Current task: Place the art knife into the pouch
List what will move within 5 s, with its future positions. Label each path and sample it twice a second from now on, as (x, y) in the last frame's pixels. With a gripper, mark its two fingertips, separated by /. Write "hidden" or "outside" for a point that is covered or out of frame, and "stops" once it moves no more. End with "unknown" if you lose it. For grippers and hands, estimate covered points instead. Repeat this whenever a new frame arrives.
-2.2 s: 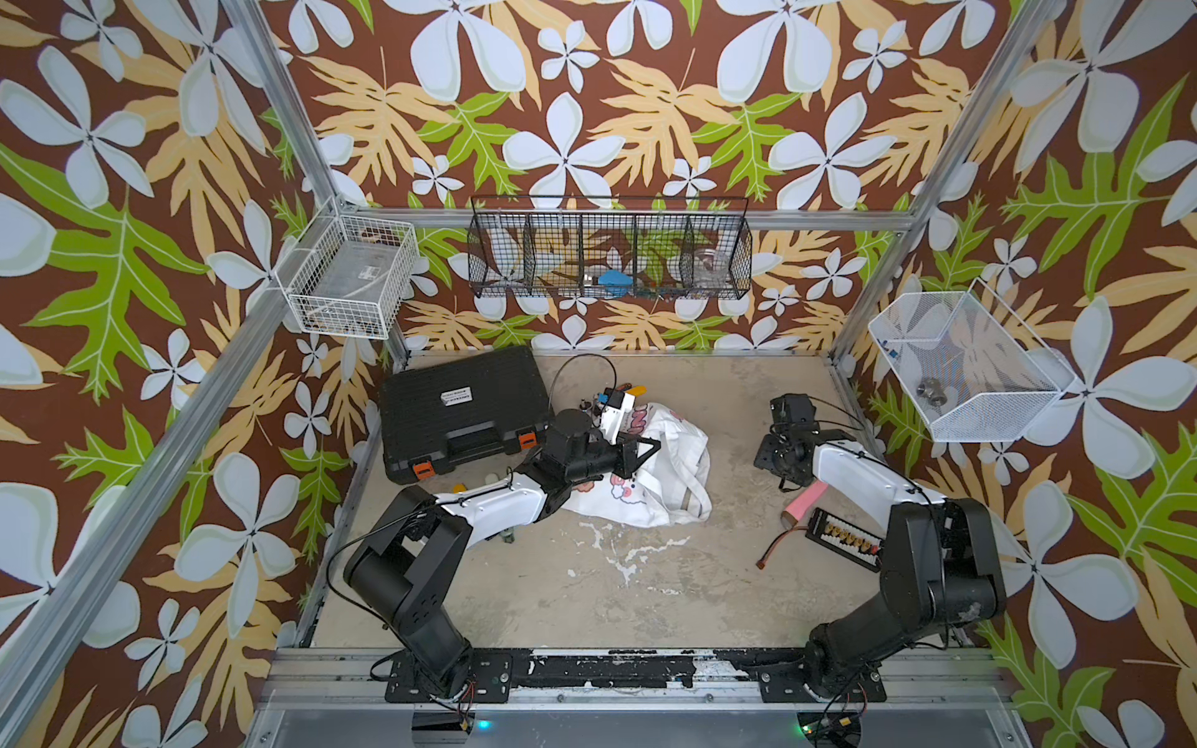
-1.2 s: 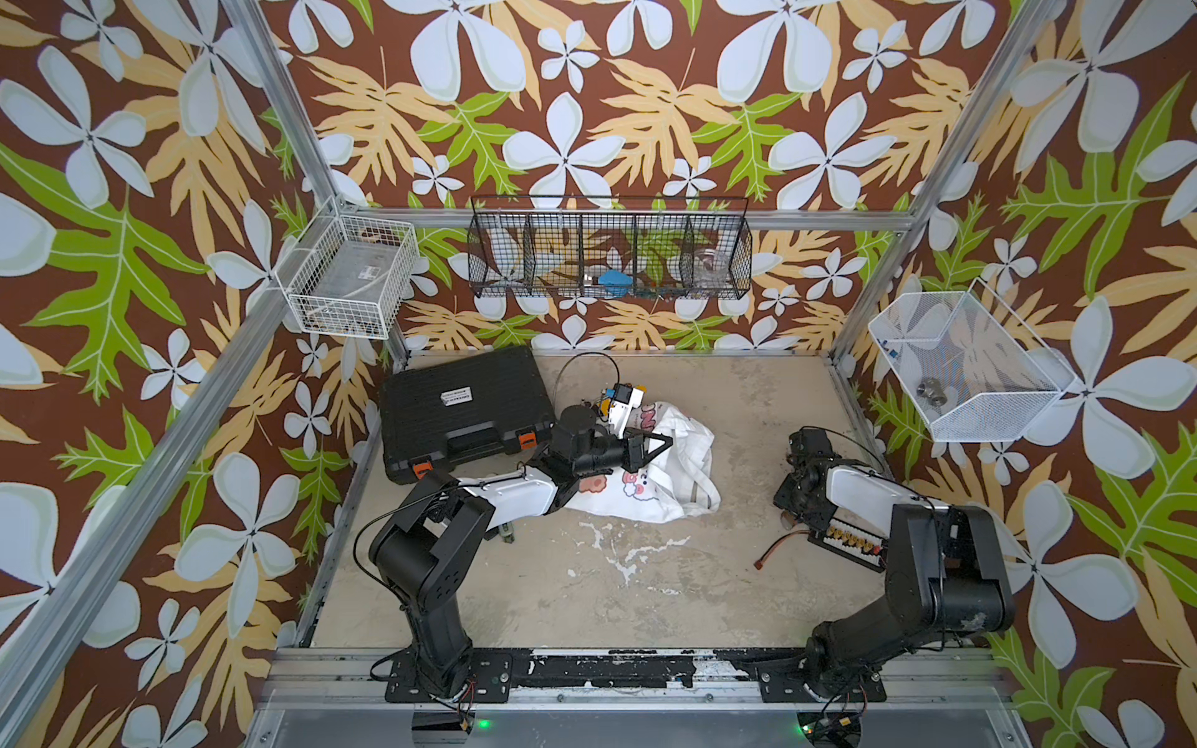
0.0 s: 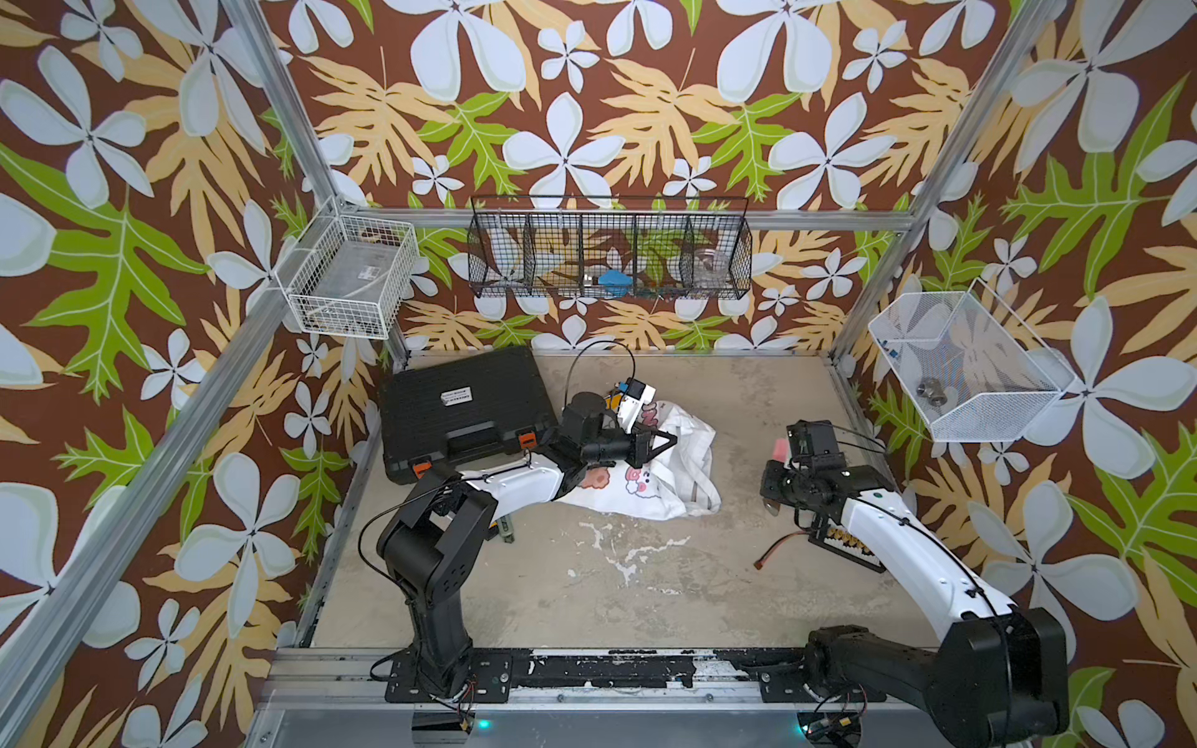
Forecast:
pink art knife: (776, 475) (728, 479) (696, 486) (674, 485) (664, 485) stops
robot's left gripper: (675, 439)/(676, 439) (669, 447)/(670, 447) (664, 451)/(665, 451) (663, 450)/(663, 450) (657, 433)/(657, 434) (655, 445)/(655, 445) (652, 451)/(652, 451) (647, 459)/(647, 459) stops
robot's right gripper: (766, 483)/(780, 487) (719, 497)/(732, 496) (692, 504)/(705, 502) (659, 482)/(671, 480) (645, 461)/(678, 455) (671, 456)/(708, 454) (677, 481)/(706, 485) (682, 469)/(701, 478) (673, 473)/(691, 482) (662, 463)/(677, 467) (651, 450)/(664, 450)

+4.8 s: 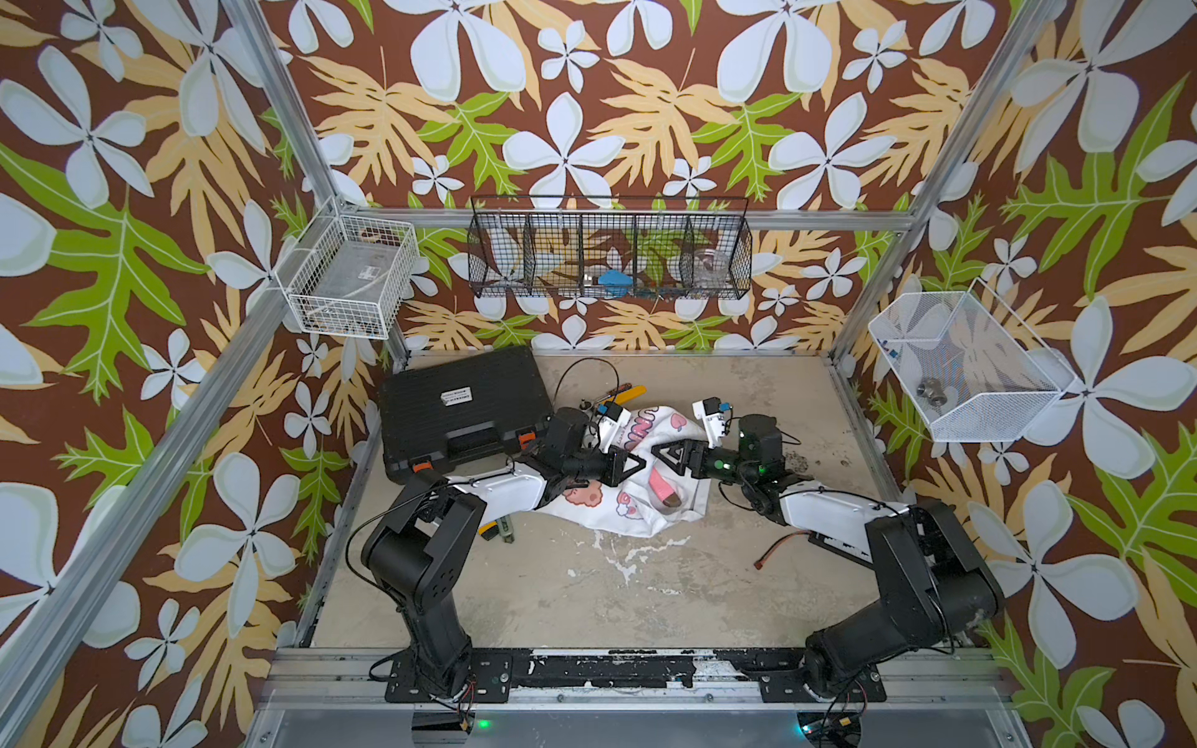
white cloth pouch: (634, 475) (633, 475) (632, 475) (632, 476) (631, 474) (632, 471) (662, 445) (670, 441) (668, 471) stops
pink art knife: (664, 488) (665, 488) (665, 493) (662, 507) hidden hidden hidden hidden hidden (653, 456) (653, 456)
robot's left gripper: (644, 464)/(645, 464) (645, 464)/(646, 464) (647, 458)/(647, 458) (647, 454)/(648, 454) (644, 449)/(647, 451) (640, 441)/(651, 448) (631, 424)/(648, 435) (619, 427)/(636, 434) (631, 424)/(632, 425) (633, 413)/(634, 413) (632, 412)/(632, 412)
robot's right gripper: (653, 449)/(668, 451) (650, 452)/(657, 451) (653, 465)/(650, 461) (646, 446)/(643, 442) (655, 412)/(653, 412) (662, 388)/(656, 391) (676, 359)/(674, 360) (682, 360)/(690, 358) (704, 355)/(720, 349) (666, 426)/(702, 416) (665, 466)/(706, 449)

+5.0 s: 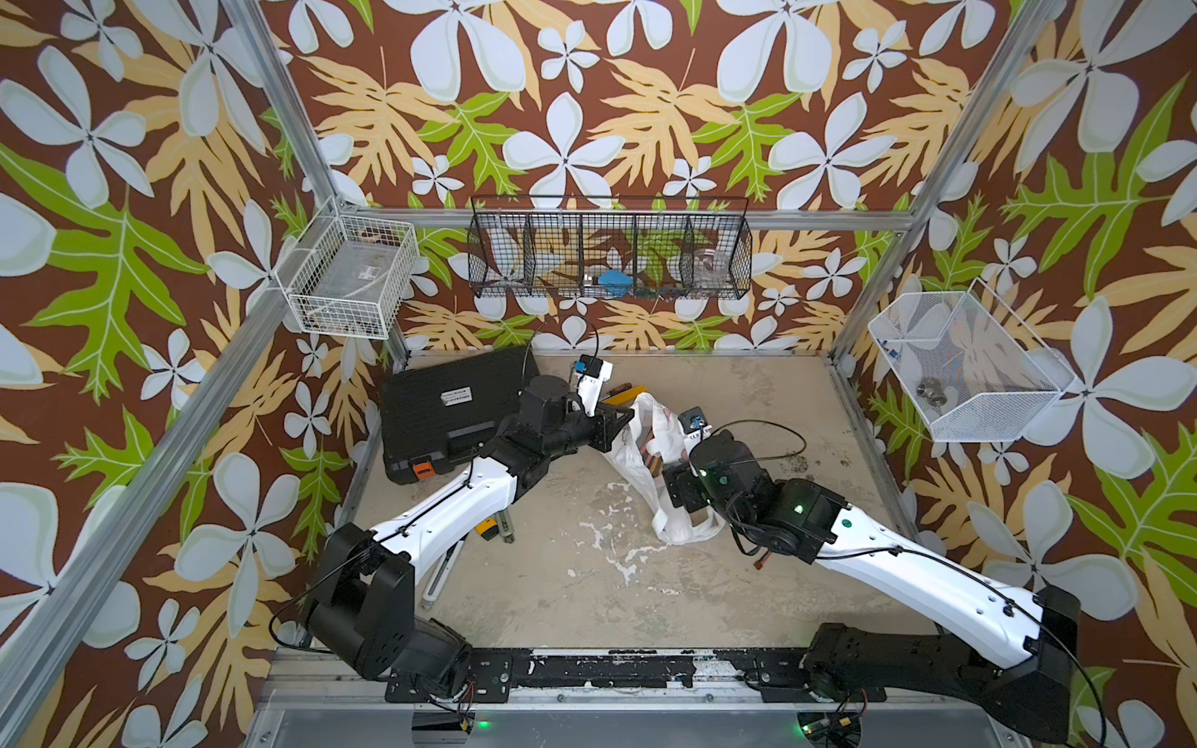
white cloth pouch: (666, 467) (666, 466) (666, 464) (673, 454) (679, 448) (691, 454) (727, 450) stops
pink art knife: (653, 456) (650, 453) (647, 451) hidden hidden (666, 460) hidden hidden hidden (709, 434) (709, 434)
robot's left gripper: (632, 412)/(632, 412) (632, 414)/(633, 414) (629, 416)/(630, 416) (626, 413)/(627, 414) (640, 375)/(641, 375) (651, 376)/(657, 378) (611, 365)/(646, 372) (607, 391)/(638, 398) (596, 392)/(628, 401) (604, 385)/(632, 397) (606, 392)/(630, 405)
robot's right gripper: (665, 466)/(706, 449) (660, 478)/(701, 459) (668, 434)/(702, 422) (722, 399)/(724, 398) (731, 379)/(732, 378) (723, 404)/(724, 404) (799, 386)/(800, 386) (784, 369)/(785, 369) (777, 388)/(778, 388) stops

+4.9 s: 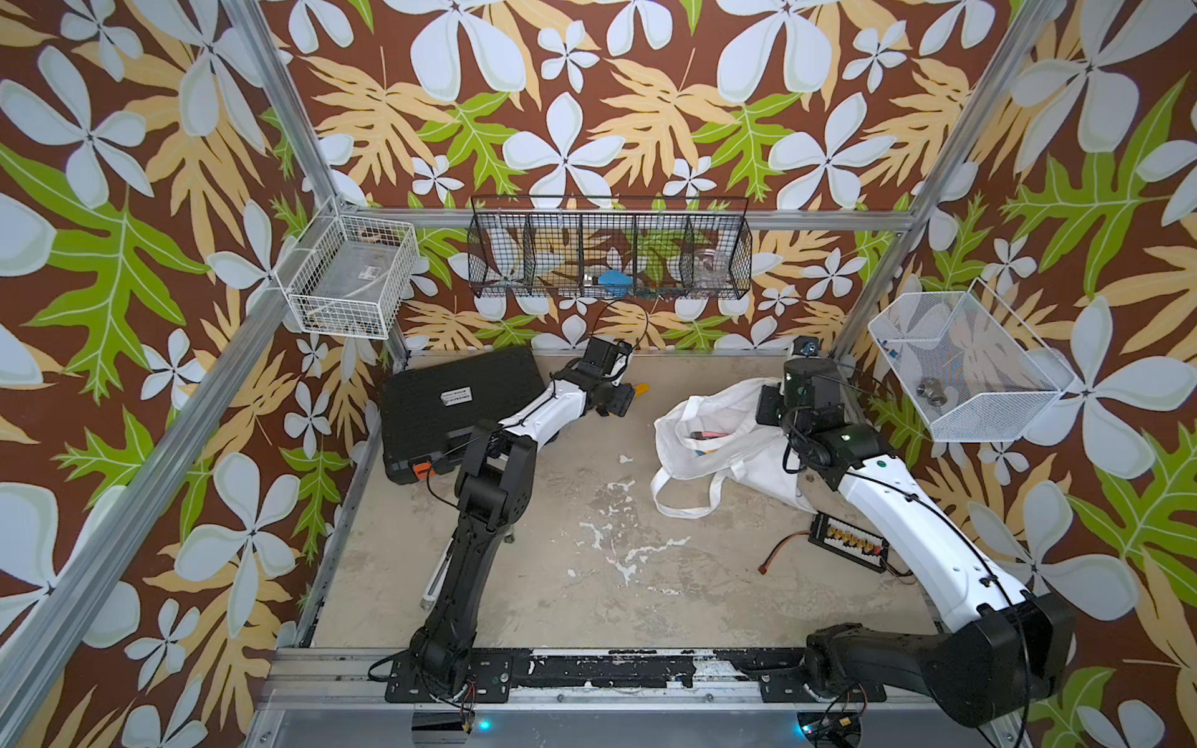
yellow art knife: (621, 398) (623, 398) (624, 397) (625, 396) (625, 394) (632, 404) (644, 423) (656, 441) (675, 474) (681, 514) (675, 565)
robot's left gripper: (605, 388)/(631, 400) (607, 400)/(631, 412) (610, 397)/(633, 409) (613, 405)/(627, 413) (611, 408)/(625, 414) (604, 408)/(619, 414) (608, 416)/(625, 423) (634, 454)/(651, 463) (656, 480)/(670, 491) (683, 466)/(691, 472) (674, 461)/(682, 466)

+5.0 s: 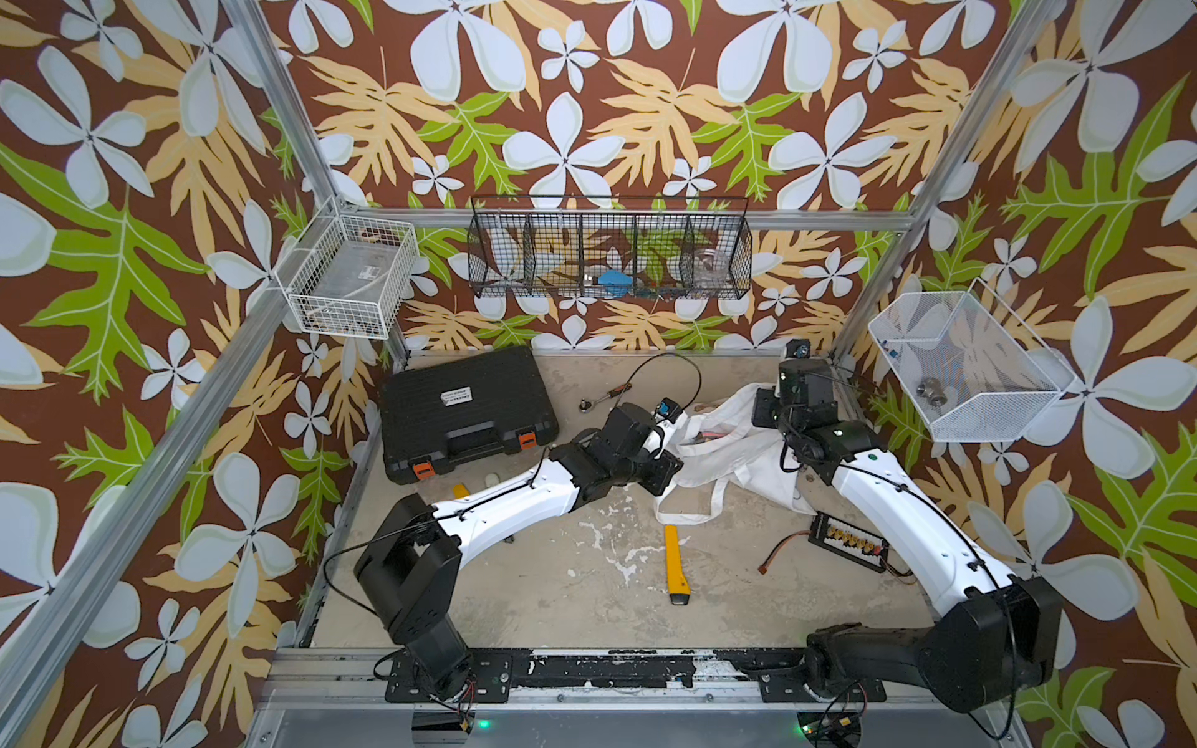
yellow art knife: (675, 565) (675, 565) (675, 565) (675, 565) (675, 565) (678, 565) (693, 568) (700, 570) (700, 570) (700, 570) hidden
robot's left gripper: (674, 461)/(682, 466) (637, 522)/(674, 541) (668, 540)/(699, 555) (667, 542)/(699, 551) (658, 550)/(690, 556) (667, 553)/(686, 557) (686, 554)/(689, 554) (674, 554)/(685, 557) (678, 558)/(700, 568) (689, 561)/(712, 574) (688, 563)/(707, 574)
robot's right gripper: (773, 394)/(774, 394) (772, 400)/(773, 400) (776, 403)/(777, 403) (780, 405)/(781, 405) (779, 407)/(780, 407) (778, 408)/(779, 409) (778, 408)/(779, 408) (779, 407)/(780, 407) (791, 402)/(792, 402) (811, 403)/(812, 403) (809, 402)/(810, 403)

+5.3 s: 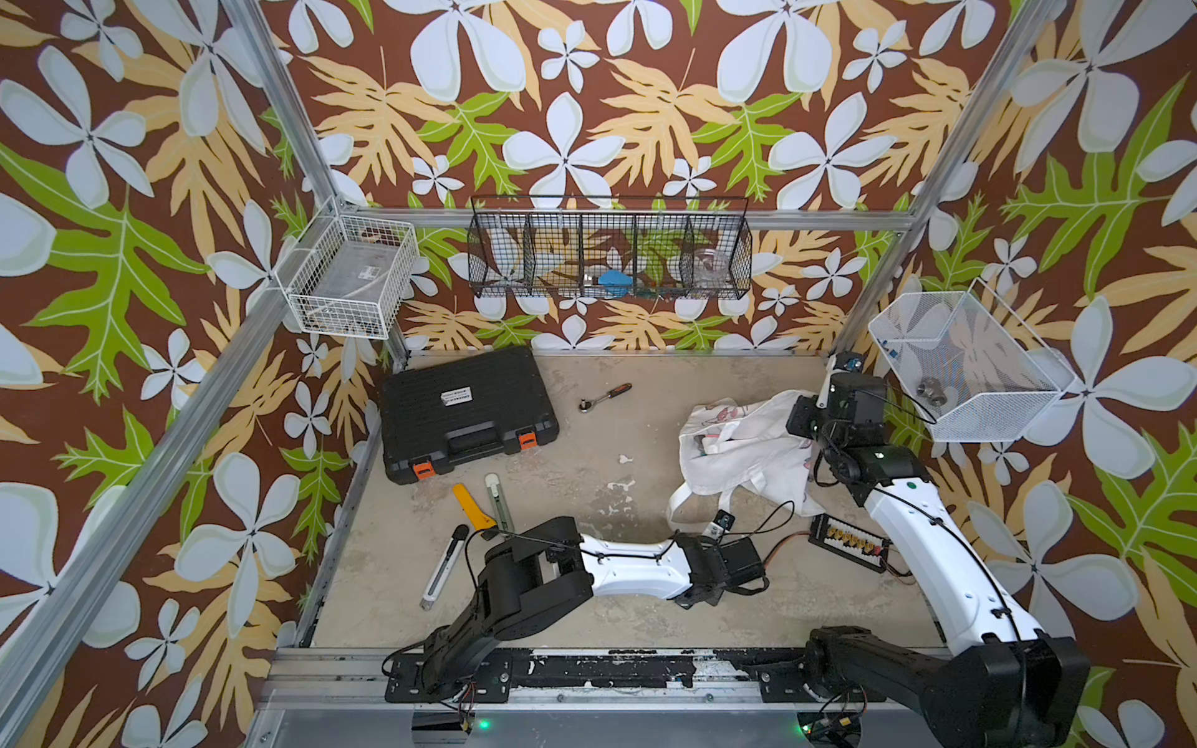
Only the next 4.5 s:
yellow art knife: hidden hidden hidden (718, 478) (718, 459) stops
robot's left gripper: (691, 565)/(703, 572) (702, 535)/(716, 543) (692, 485)/(706, 491) (709, 473)/(722, 479) (725, 452)/(738, 457) (716, 425)/(753, 439) (606, 440)/(647, 452) (501, 471)/(541, 466) (477, 488)/(516, 479) (482, 498)/(516, 490)
robot's right gripper: (808, 402)/(809, 403) (806, 403)/(807, 403) (805, 402)/(806, 403) (801, 403)/(802, 403) (798, 403)/(799, 403) (792, 403)/(793, 403) (788, 403)/(789, 403) (778, 407)/(778, 407) stops

